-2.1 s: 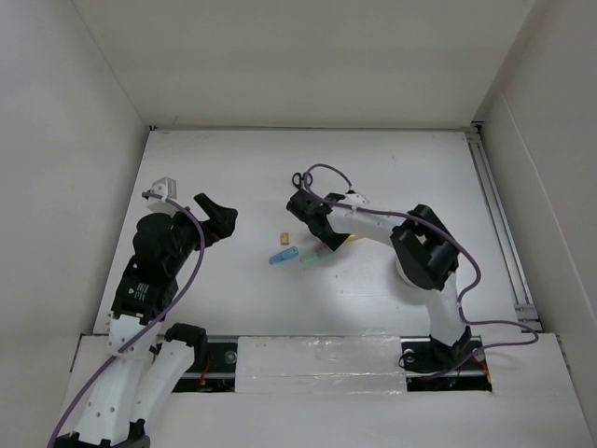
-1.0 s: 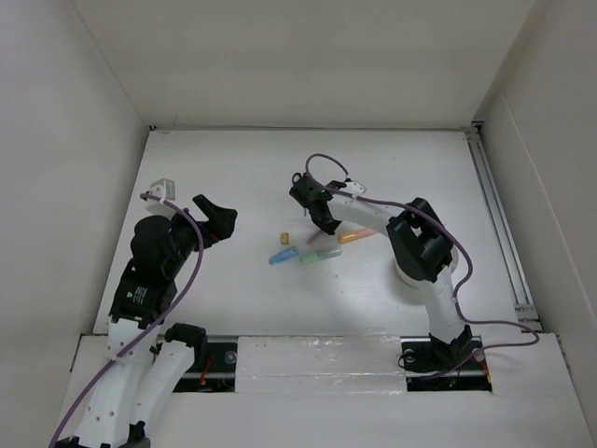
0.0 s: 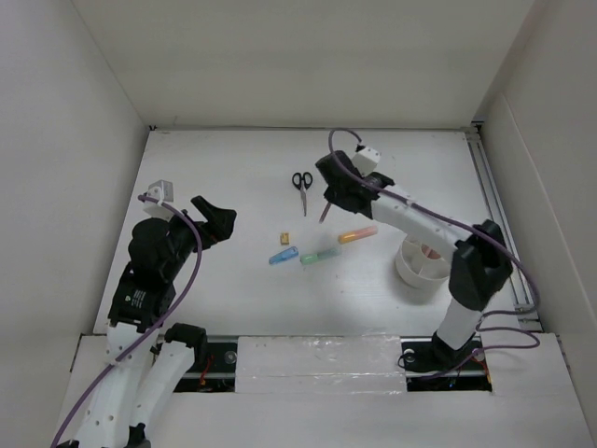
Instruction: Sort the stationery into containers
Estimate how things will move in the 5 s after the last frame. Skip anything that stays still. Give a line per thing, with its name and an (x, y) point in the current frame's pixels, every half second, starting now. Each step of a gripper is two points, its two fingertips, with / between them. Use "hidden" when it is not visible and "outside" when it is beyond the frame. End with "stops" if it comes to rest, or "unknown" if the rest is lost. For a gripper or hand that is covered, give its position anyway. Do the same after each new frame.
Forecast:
thin purple pen: (329, 204) (395, 210) (435, 214) hidden hidden hidden hidden hidden hidden hidden hidden
robot's right gripper: (336, 192)/(338, 193) (390, 179)/(393, 179) (458, 215)/(461, 217) (467, 222)/(470, 225) (465, 221)/(467, 223) (460, 221)/(462, 223) (457, 224)/(459, 227) (453, 232)/(455, 234) (452, 235)/(455, 238) (451, 234)/(455, 239) (448, 230)/(457, 241)

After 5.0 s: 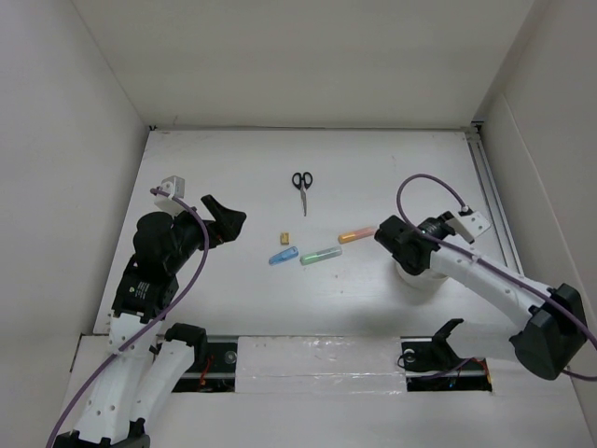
black-handled scissors: (302, 191) (302, 191) (302, 191) (302, 191) (302, 191) (302, 191) (302, 191) (302, 190) (300, 202) (313, 197) (335, 193)
robot's left gripper: (215, 220)/(244, 213) (214, 220)/(243, 212) (212, 221)/(242, 211) (220, 204)/(249, 189) (256, 158)/(284, 145) (274, 181)/(297, 176) (276, 181)/(295, 178) (282, 180)/(288, 179) (287, 182)/(288, 182) (290, 171)/(291, 171) (312, 170)/(314, 170)
robot's right gripper: (448, 230)/(458, 240) (449, 193)/(475, 223) (395, 165)/(435, 172) (379, 175)/(417, 167) (384, 194)/(419, 182) (377, 215)/(409, 201) (375, 227)/(405, 211) (374, 229)/(402, 213) (377, 231)/(405, 214) (342, 242)/(363, 220) (347, 207)/(365, 186)

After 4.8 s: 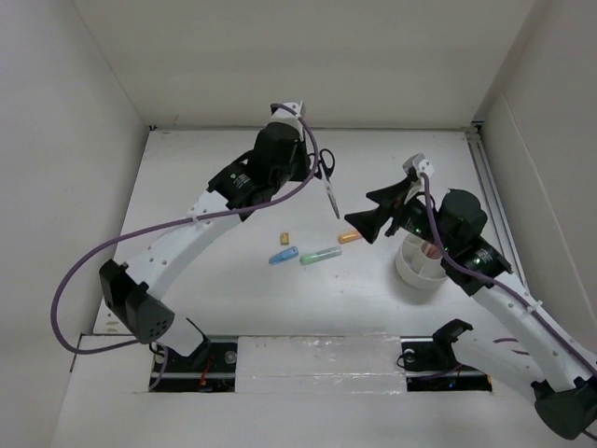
black-handled scissors: (326, 181) (343, 205) (351, 202) (365, 198) (448, 197) (462, 196) (469, 207) (477, 218) (481, 228) (472, 234) (468, 236)
robot's left gripper: (307, 159)/(308, 159) (328, 178)/(329, 178) (329, 181)/(330, 181) (302, 171)/(340, 182) (247, 205)/(284, 210) (251, 235)/(285, 245) (257, 236)/(289, 248) (257, 236)/(290, 249) (256, 236)/(288, 248) stops
robot's right gripper: (346, 215)/(366, 194) (339, 209)/(354, 189) (332, 196)/(338, 189) (355, 180)/(357, 178) (444, 180)/(448, 180) (457, 177)/(461, 177) (476, 203)/(480, 204) (489, 208)/(492, 209) (487, 213)/(490, 214) (479, 217)/(482, 219) (475, 219)/(478, 221)

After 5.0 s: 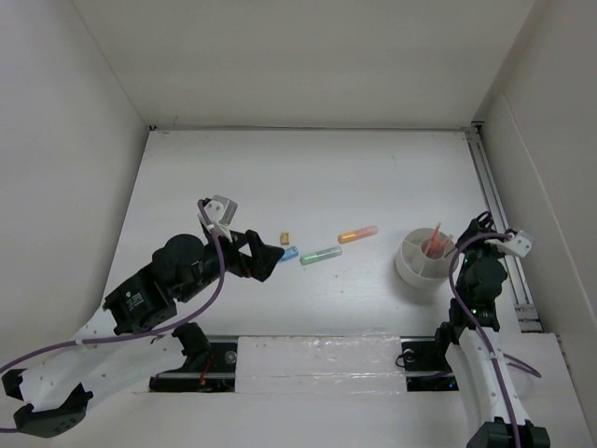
black-handled scissors: (468, 236) (463, 238) (458, 240) (455, 241) stops
robot's left gripper: (252, 236)/(283, 249) (250, 235)/(281, 249) (248, 235)/(279, 249) (247, 236)/(278, 250) (247, 235)/(278, 249) (244, 232)/(278, 239) (248, 226)/(285, 219) (281, 222)/(312, 216) (278, 230)/(306, 225) (277, 238)/(293, 235) (285, 236)/(287, 236)
robot's right gripper: (475, 219)/(478, 221) (472, 220)/(475, 222) (463, 223)/(466, 225) (464, 222)/(469, 226) (463, 221)/(475, 229) (475, 201)/(503, 220) (471, 168)/(504, 185) (400, 171)/(432, 168) (390, 192)/(417, 183) (394, 193)/(417, 185) (388, 195)/(408, 188)

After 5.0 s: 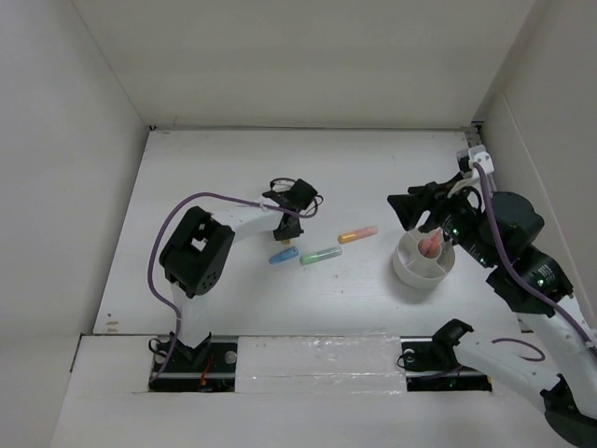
small yellow eraser: (285, 238) hidden (309, 177) (322, 177) (326, 177) (326, 174) hidden (392, 174) hidden hidden hidden
robot's left gripper: (285, 236)/(287, 236) (285, 205)/(289, 204) (313, 170)/(316, 169) (318, 172)/(321, 171) (323, 173)/(325, 172) (324, 169)/(327, 168) (310, 172)/(333, 161) (248, 164)/(278, 146) (234, 199)/(268, 186) (222, 219)/(255, 209) (224, 219)/(257, 210)
robot's right gripper: (388, 195)/(408, 188) (359, 214)/(369, 205) (309, 210)/(319, 202) (316, 187)/(328, 183) (318, 179)/(324, 177) (322, 173)/(326, 172) (319, 176)/(323, 174) (382, 179)/(386, 180) (420, 207)/(423, 210) (423, 214)/(426, 217) (421, 226)/(423, 229)

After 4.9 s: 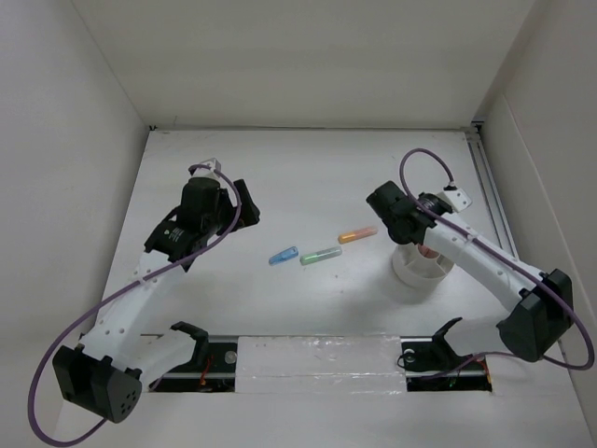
robot's right gripper: (418, 220)/(421, 223) (424, 229)/(426, 233) (423, 223)/(426, 227) (422, 229)/(424, 232) (423, 230)/(425, 233) (424, 232)/(427, 236) (420, 225)/(426, 234) (378, 181)/(402, 205) (346, 189)/(372, 210) (352, 207)/(370, 225) (361, 219)/(376, 236)

